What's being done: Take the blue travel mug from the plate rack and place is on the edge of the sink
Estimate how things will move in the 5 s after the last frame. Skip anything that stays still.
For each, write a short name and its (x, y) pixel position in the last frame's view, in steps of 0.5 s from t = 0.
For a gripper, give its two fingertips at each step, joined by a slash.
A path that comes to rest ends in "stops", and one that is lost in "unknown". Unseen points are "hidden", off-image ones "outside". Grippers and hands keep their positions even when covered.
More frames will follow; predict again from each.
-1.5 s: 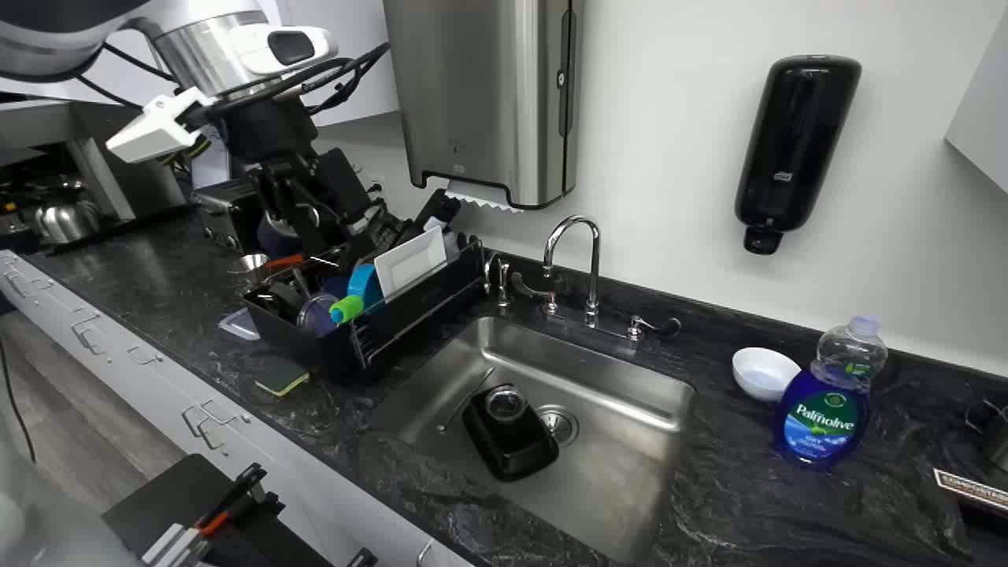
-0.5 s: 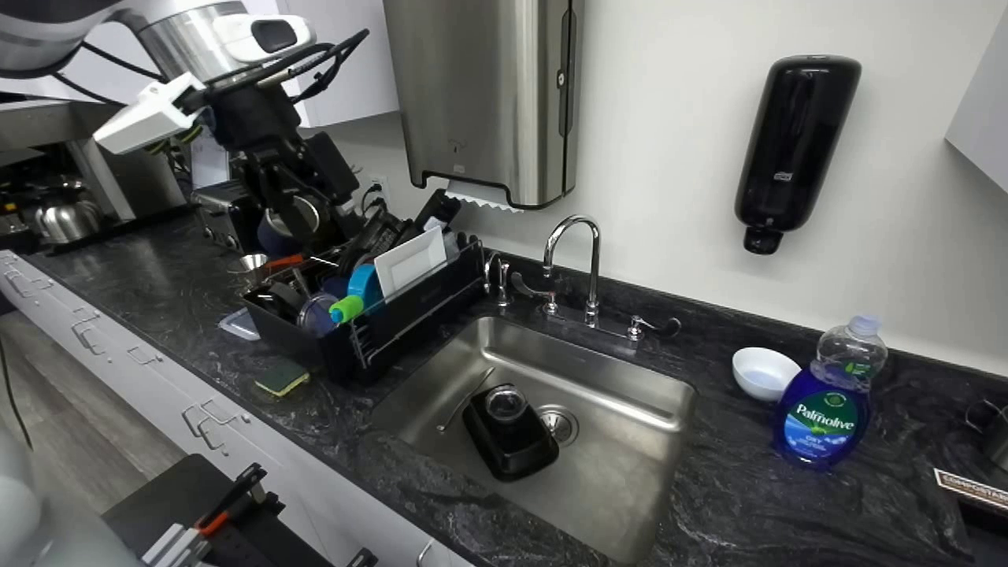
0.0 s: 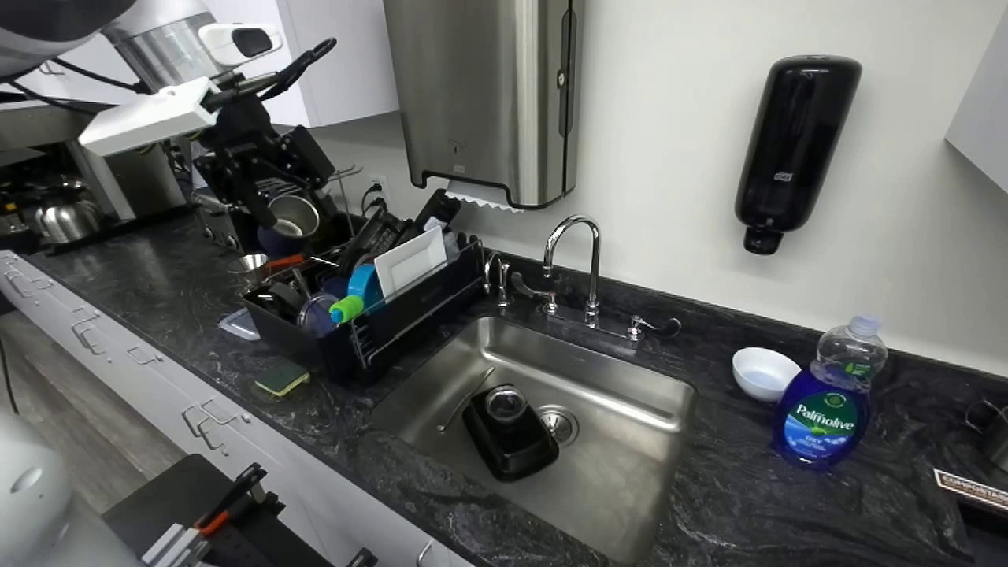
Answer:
gripper: (333, 211)/(277, 223) (347, 218)/(287, 229) (345, 227)/(285, 236) (336, 225)/(276, 232) (330, 223)/(270, 229) (289, 204)/(228, 209) (279, 205)/(222, 214) (274, 211)/(220, 223) (284, 216)/(233, 230) (293, 215)/(244, 228) (289, 228)/(240, 240)

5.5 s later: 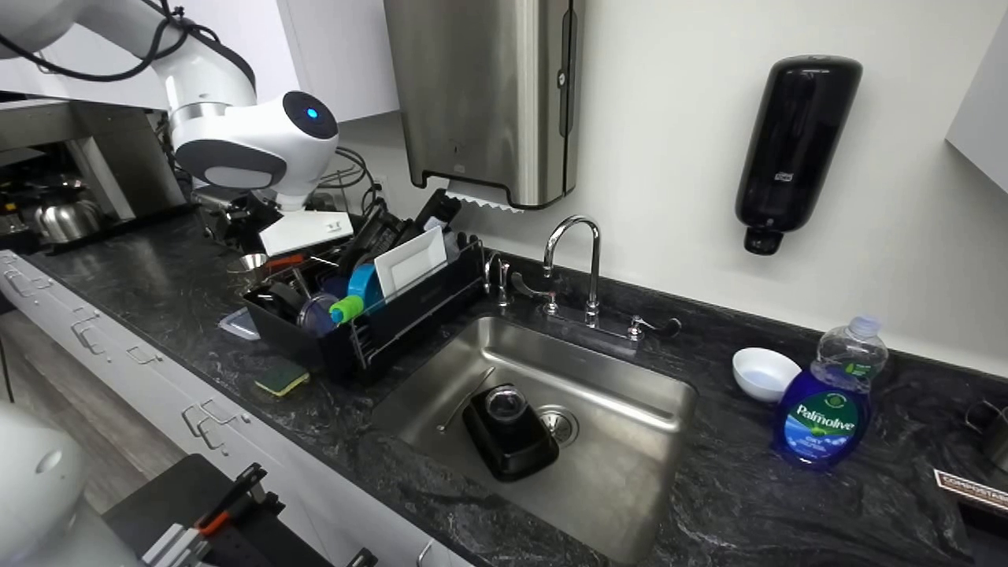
blue travel mug: hidden hidden hidden hidden hidden (266, 221) (303, 226) (345, 242) (376, 260) (391, 277) (402, 296)
gripper: (285, 232)/(240, 243) (272, 239)/(252, 245) (260, 238)/(256, 239) (254, 236)/(250, 238) (215, 220)/(210, 222) (231, 219)/(227, 221) (287, 225)/(282, 227) (323, 236)/(318, 237) (358, 253)/(353, 254) (372, 269)/(367, 270) (375, 287)/(370, 287)

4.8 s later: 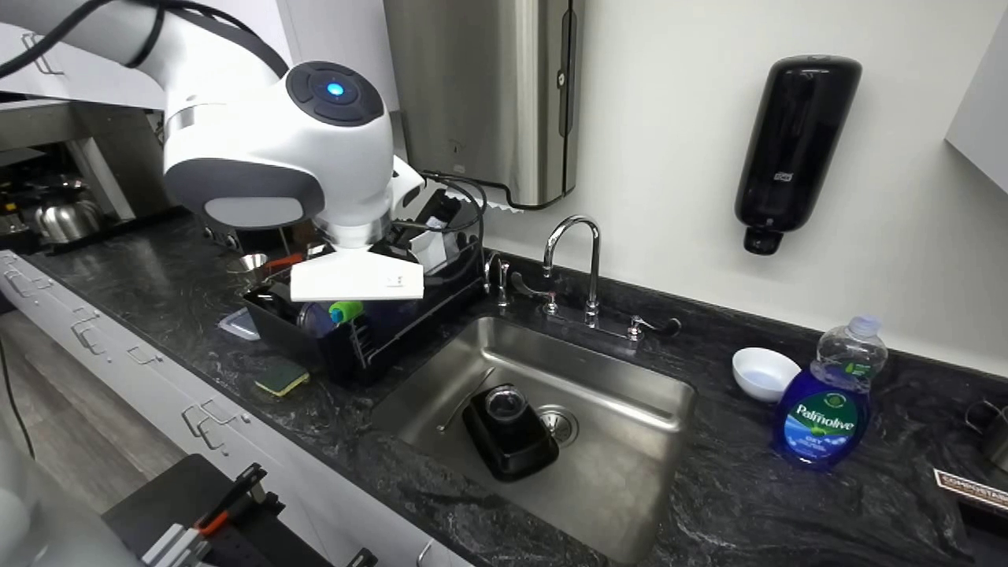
blue travel mug: (395, 291) (410, 305) (419, 327) (421, 342) (422, 349) (422, 348) (427, 351) (459, 371) (473, 403) (486, 434) (494, 459)
gripper: (368, 283)/(363, 283) (391, 291)/(385, 291) (401, 316)/(395, 316) (402, 336)/(397, 335) (403, 336)/(398, 335) (403, 336)/(398, 335) (403, 336)/(398, 335) (440, 359)/(435, 357) (473, 409)/(469, 407) (483, 419)/(478, 417) (477, 439)/(473, 437)

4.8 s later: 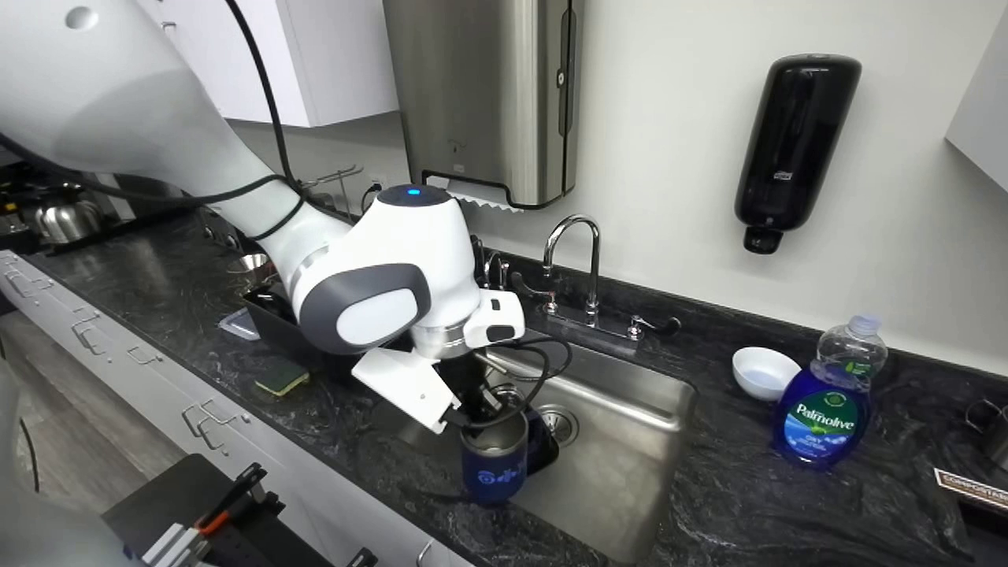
blue travel mug: (495, 454) (493, 467) (492, 477) (502, 486) (516, 497) (522, 503) stops
gripper: (479, 431)/(475, 428) (476, 449)/(472, 446) (476, 449)/(473, 446) (488, 452)/(485, 449) (503, 467)/(499, 463) (508, 474)/(504, 470) (508, 484)/(505, 481) (513, 482)/(510, 479) (517, 484)/(506, 472) (526, 491)/(496, 460) (544, 486)/(501, 450)

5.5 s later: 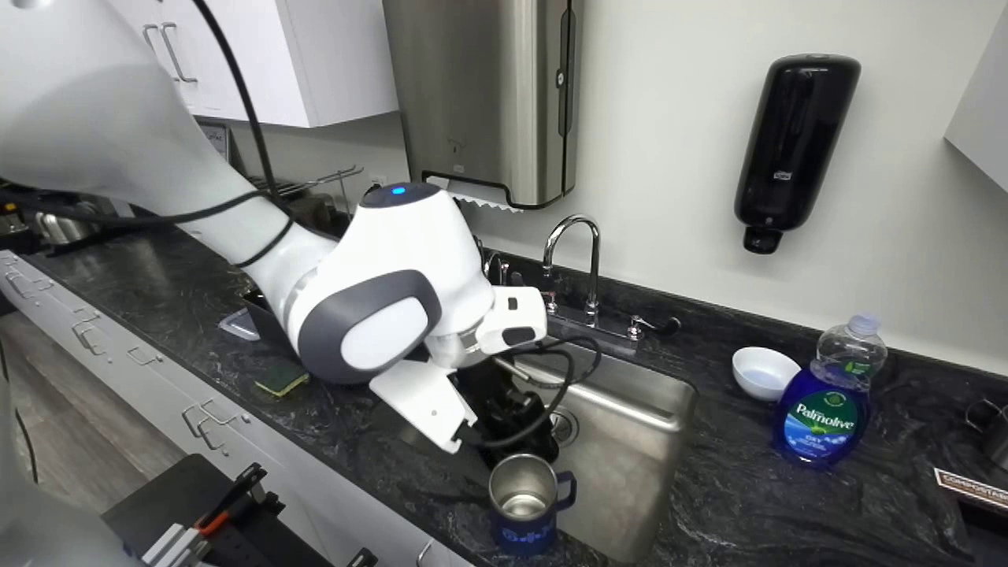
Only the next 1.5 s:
gripper: (538, 444)/(491, 415) (491, 346)/(445, 327) (459, 281)/(413, 268) (459, 276)/(412, 263)

